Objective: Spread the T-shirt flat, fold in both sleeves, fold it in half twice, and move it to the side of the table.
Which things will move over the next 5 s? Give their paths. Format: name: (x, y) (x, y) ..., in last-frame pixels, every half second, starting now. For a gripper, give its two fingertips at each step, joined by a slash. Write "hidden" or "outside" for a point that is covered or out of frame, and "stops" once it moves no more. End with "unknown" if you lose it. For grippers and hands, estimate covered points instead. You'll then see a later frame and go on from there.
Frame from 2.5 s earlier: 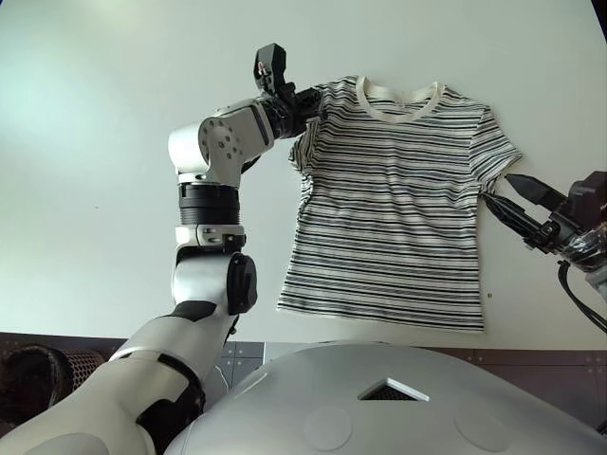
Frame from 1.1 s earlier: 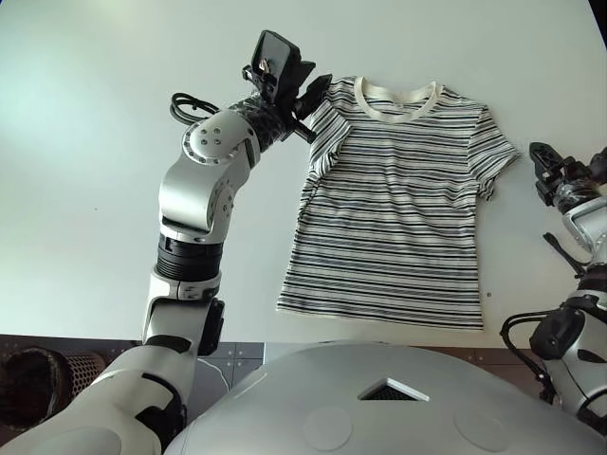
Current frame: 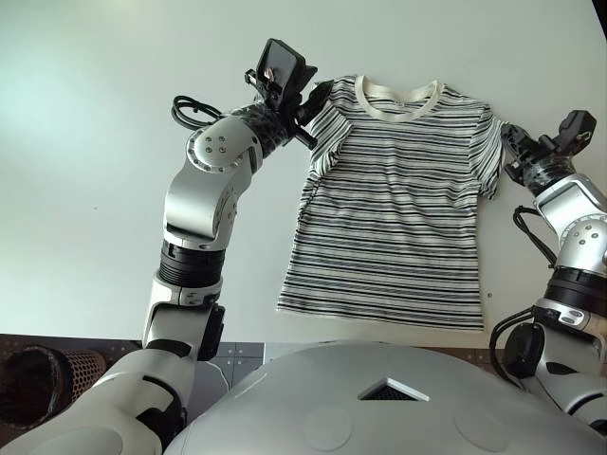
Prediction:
left gripper: (318, 68)/(334, 81) (319, 77)/(334, 90) (321, 85)/(334, 100) (310, 91)/(324, 107) (294, 136)/(307, 151) (283, 240)/(287, 254) (273, 320)/(269, 333) (266, 307)/(262, 322) (265, 296)/(260, 312) (285, 295)/(281, 309) (298, 297)/(293, 306)
right gripper: (501, 132)/(505, 124) (517, 146)/(520, 137) (533, 159)/(536, 149) (505, 164)/(517, 156) (476, 185)/(492, 185) (492, 239)/(495, 252) (501, 284)/(495, 307) (487, 292)/(483, 313) (475, 297)/(473, 317) (475, 292)/(475, 310) (481, 295)/(481, 312)

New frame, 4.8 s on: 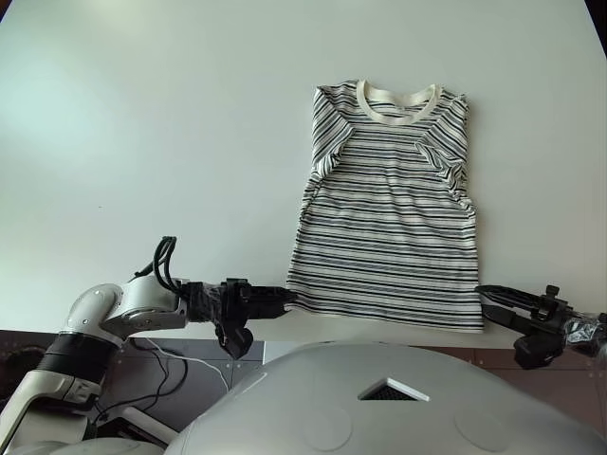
striped T-shirt: (387, 207) (387, 207) (387, 207) (385, 207) (380, 207) (382, 190) (382, 171) (378, 162) (377, 164) (412, 182) (358, 215)
left gripper: (298, 295)/(293, 307) (297, 298)/(293, 304) (295, 295)/(292, 300) (290, 284)/(288, 290) (280, 265)/(277, 272) (288, 166)/(287, 173) (308, 92)/(309, 100) (303, 114)/(303, 119) (293, 26)/(303, 42) (302, 48)/(310, 65) (317, 108)/(320, 123)
right gripper: (474, 288)/(475, 306) (476, 302)/(478, 319) (462, 312)/(469, 326) (466, 303)/(473, 311) (483, 259)/(490, 270) (489, 146)/(486, 157) (471, 101)/(468, 110) (457, 106)/(451, 117) (436, 73)/(448, 58) (458, 173)/(456, 158) (384, 232)/(384, 218)

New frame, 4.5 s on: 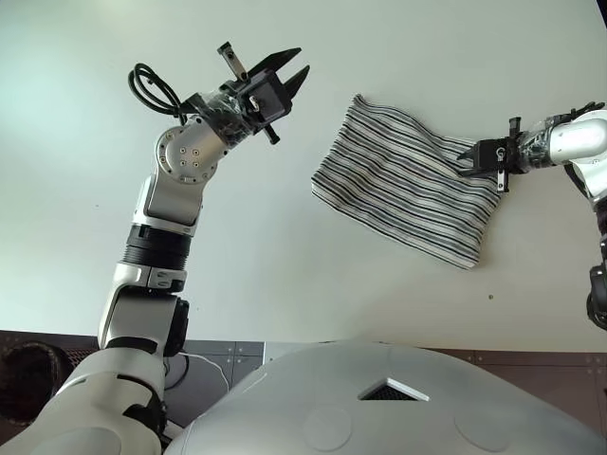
striped T-shirt: (412, 182) (358, 215) (356, 211) stops
left gripper: (302, 48)/(310, 65) (317, 108)/(320, 123) (308, 156)/(309, 169) (290, 153)/(294, 171) (286, 259)/(283, 275) (301, 279)/(293, 296) (307, 275)/(301, 286) (309, 273)/(305, 277) stops
right gripper: (458, 173)/(456, 158) (384, 232)/(384, 218) (413, 222)/(417, 206) (454, 236)/(450, 251) (462, 251)/(455, 273) (446, 253)/(442, 274) (432, 255)/(432, 275) (421, 257)/(425, 276) (414, 254)/(421, 272) (406, 251)/(417, 267) (403, 259)/(416, 272)

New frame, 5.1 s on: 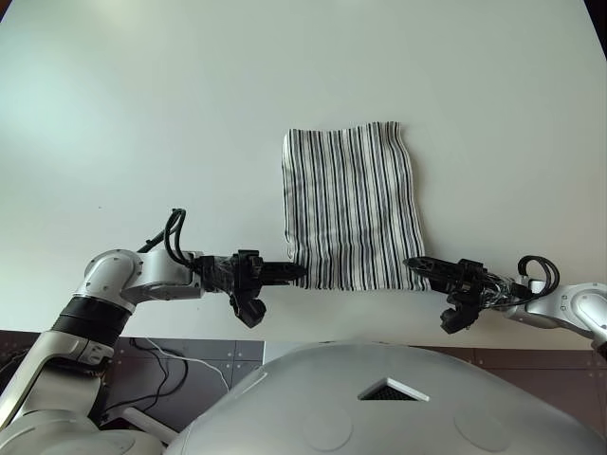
striped T-shirt: (353, 209) (353, 209) (357, 213) (362, 216) (364, 207) (361, 195) (357, 184) (357, 174) (410, 172) (544, 164) (568, 164)
left gripper: (307, 270)/(304, 275) (307, 270)/(304, 275) (315, 277)/(312, 282) (313, 247)/(305, 259) (309, 194)/(304, 205) (303, 158)/(305, 171) (304, 129)/(312, 145) (287, 63)/(303, 78) (244, 11)/(266, 27) (223, 12)/(246, 27) (236, 82)/(258, 92)
right gripper: (403, 262)/(415, 274) (401, 270)/(409, 276) (405, 278)/(411, 283) (426, 232)/(435, 244) (421, 175)/(425, 186) (409, 155)/(409, 150) (406, 143)/(410, 128) (379, 138)/(388, 126) (393, 172)/(402, 159) (527, 176)/(548, 162) (509, 152)/(528, 147)

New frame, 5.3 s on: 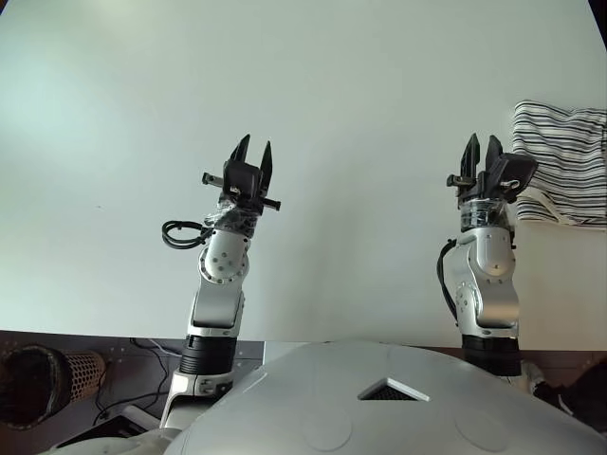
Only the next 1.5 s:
left gripper: (249, 134)/(269, 140) (241, 130)/(266, 136) (232, 127)/(262, 131) (227, 125)/(260, 128)
right gripper: (475, 133)/(492, 135) (469, 124)/(491, 125) (462, 116)/(489, 116) (458, 111)/(488, 111)

